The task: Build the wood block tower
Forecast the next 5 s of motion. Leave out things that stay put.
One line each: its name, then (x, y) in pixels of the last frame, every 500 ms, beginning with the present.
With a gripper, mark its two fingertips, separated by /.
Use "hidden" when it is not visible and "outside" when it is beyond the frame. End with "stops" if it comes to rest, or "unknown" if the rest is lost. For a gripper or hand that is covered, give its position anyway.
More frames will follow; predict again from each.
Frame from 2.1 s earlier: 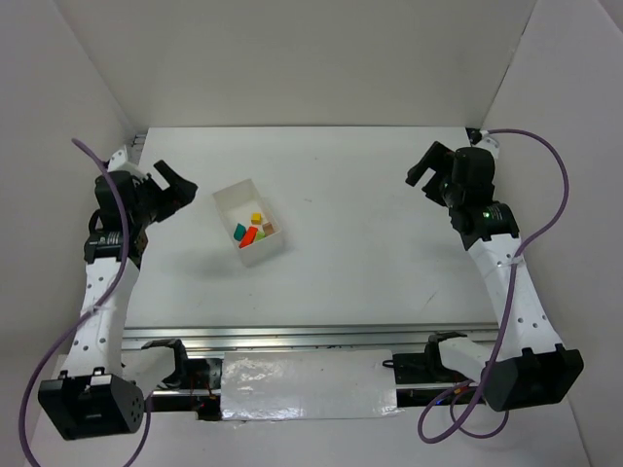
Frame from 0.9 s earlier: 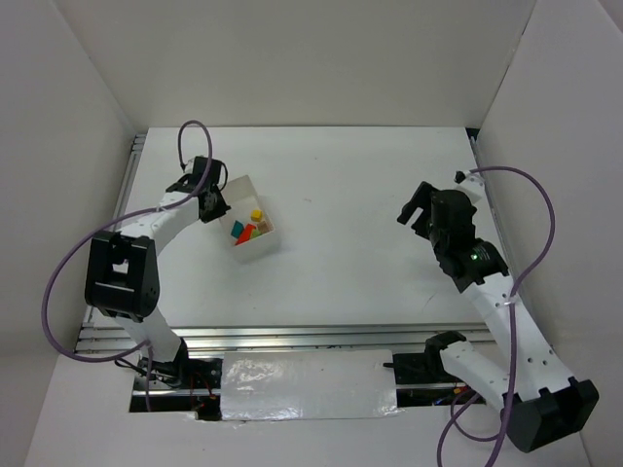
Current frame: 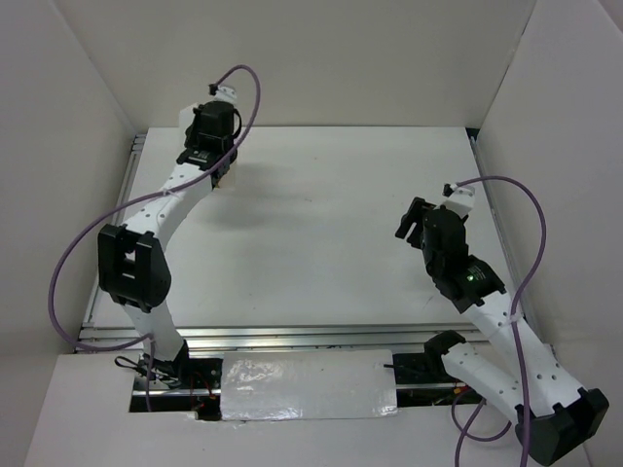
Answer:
white plastic bin: (206, 147) (208, 167) (220, 190) (231, 201) (246, 209) (246, 210) (236, 206) (227, 205) (216, 198) (205, 187) (184, 190)
red rectangular block: hidden hidden hidden hidden hidden (253, 214) (250, 220) (246, 224) stops
natural wood arch block: hidden hidden hidden hidden hidden (260, 223) hidden hidden hidden (274, 228) (274, 228)
robot's left gripper: (189, 131)/(189, 131) (201, 150)/(201, 150) (228, 171)/(228, 171) (241, 188)/(241, 188) (264, 199)/(264, 199) (266, 201)/(266, 201) (243, 195)/(243, 195) (247, 198)/(247, 198) (214, 186)/(214, 186) (192, 160)/(192, 160) (175, 174)/(175, 174)
robot's right gripper: (404, 216)/(430, 224) (405, 219)/(430, 226) (401, 221)/(426, 228) (399, 224)/(424, 230) (397, 224)/(422, 230) (396, 225)/(420, 231) (398, 228)/(422, 234) (398, 228)/(422, 234) (399, 228)/(424, 235) (400, 224)/(425, 231) (384, 214)/(415, 220)

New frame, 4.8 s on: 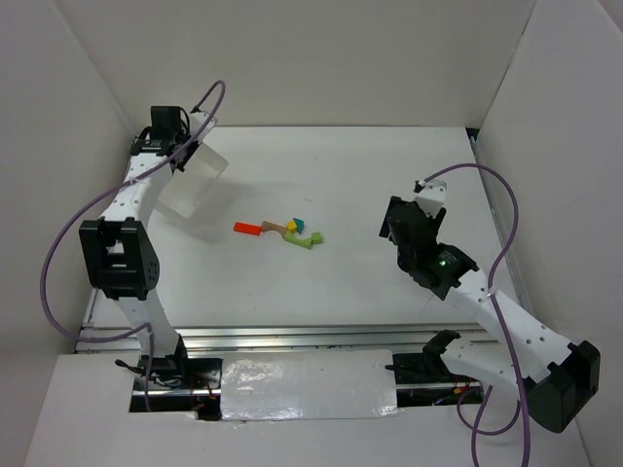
white plastic bin: (190, 180) (180, 195) (178, 192) (179, 193) (175, 187) (172, 185) stops
robot's left gripper: (176, 157)/(176, 157) (166, 169)/(166, 169) (147, 165)/(175, 174) (171, 135)/(203, 141) (216, 212)/(244, 211) (196, 198)/(222, 189) (192, 184)/(217, 174) (207, 198)/(233, 188) (199, 216)/(225, 204) (203, 217)/(230, 207) (228, 214)/(255, 207)
robot's right gripper: (393, 217)/(419, 223) (366, 213)/(400, 215) (356, 217)/(389, 218) (348, 219)/(381, 216) (307, 233)/(334, 221) (294, 244)/(322, 233) (298, 244)/(327, 232) (301, 224)/(331, 218) (311, 227)/(338, 226) (298, 240)/(324, 232) (307, 238)/(337, 230)

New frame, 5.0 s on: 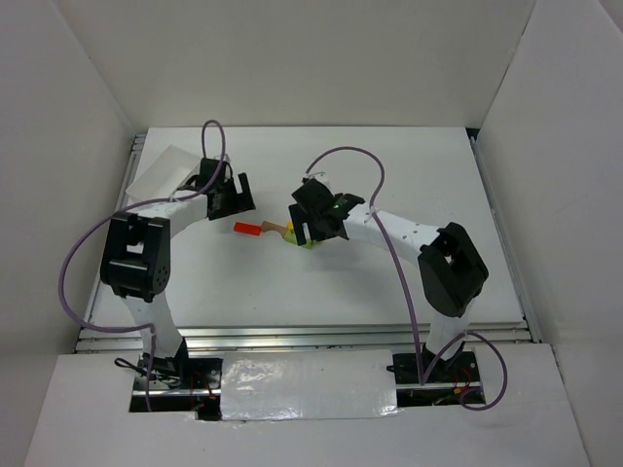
red rectangular block: (247, 229) (247, 230) (246, 236) (244, 237) (241, 242) (289, 243) (323, 267) (326, 266) stops
robot's left gripper: (227, 214)/(254, 207) (221, 225)/(248, 217) (224, 239)/(250, 232) (232, 244)/(254, 239) (236, 246)/(246, 245) (282, 235)/(288, 243) (318, 262)/(318, 272) (322, 262)/(322, 272) (323, 260)/(323, 270) (323, 246)/(325, 275) (249, 203)/(276, 219)
robot's right gripper: (305, 237)/(336, 230) (314, 240)/(345, 234) (317, 238)/(348, 233) (319, 242)/(351, 237) (322, 244)/(353, 238) (342, 224)/(376, 222) (387, 212)/(423, 218) (398, 214)/(434, 223) (401, 214)/(436, 224) (404, 213)/(438, 223) (365, 216)/(399, 218)

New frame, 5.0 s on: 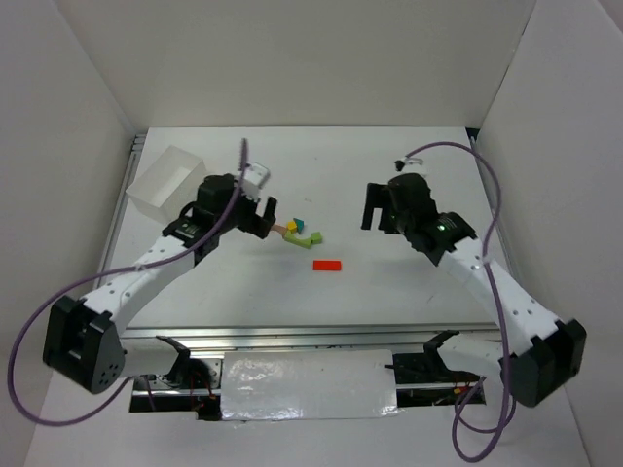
small green cube: (316, 237) (316, 237) (317, 237) (318, 237) (327, 248) (336, 260) stops
robot's left gripper: (249, 203)/(276, 219) (195, 250)/(224, 238) (200, 249)/(227, 237) (201, 252)/(229, 241) stops
robot's right gripper: (365, 216)/(399, 218) (310, 218)/(334, 217) (310, 233)/(328, 231) (314, 236)/(323, 235) (321, 235)/(329, 235) (333, 255)/(342, 255) (334, 259)/(343, 259) stops

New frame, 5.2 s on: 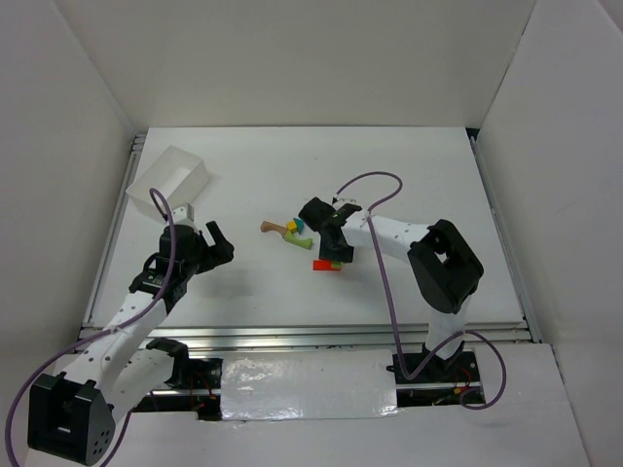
robot's left gripper: (203, 255)/(231, 246) (203, 253)/(231, 244) (204, 253)/(232, 244) (204, 253)/(232, 244) (204, 253)/(232, 244) (204, 253)/(232, 244) (204, 253)/(232, 244) (204, 253)/(233, 244) (205, 252)/(233, 244) (205, 252)/(234, 244) (218, 241)/(246, 236)
robot's right gripper: (331, 259)/(344, 260) (330, 259)/(344, 260) (333, 262)/(347, 263) (330, 263)/(343, 263) (329, 263)/(343, 263) (332, 262)/(343, 262) (331, 260)/(341, 260) (331, 260)/(341, 260) (331, 259)/(341, 259) (331, 259)/(341, 259) (315, 240)/(349, 240)

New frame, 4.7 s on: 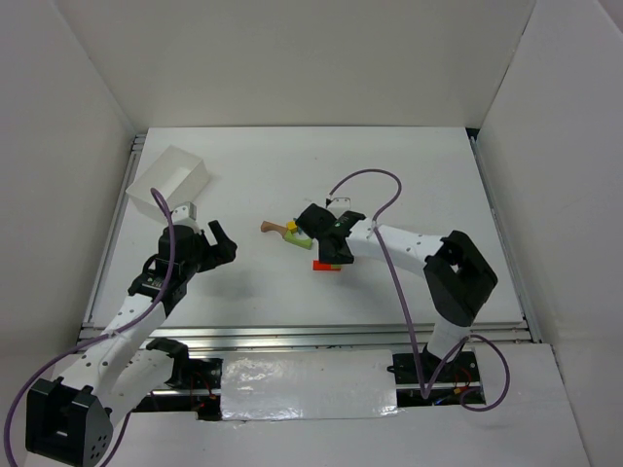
small yellow cube: (291, 227) (291, 227) hidden hidden hidden (294, 223) (305, 238) (316, 254) (317, 258) stops
robot's left gripper: (206, 252)/(235, 244) (241, 219)/(267, 223) (285, 213)/(300, 231) (285, 217)/(298, 232) (290, 223)/(295, 230) (292, 211)/(297, 219) (311, 234)/(312, 243) (316, 249)/(317, 258) (316, 255)/(317, 263) stops
robot's right gripper: (331, 258)/(343, 258) (322, 227)/(356, 229) (358, 230)/(390, 236) (365, 234)/(397, 242) (368, 237)/(399, 245) (370, 237)/(401, 246) (382, 234)/(414, 244) stops

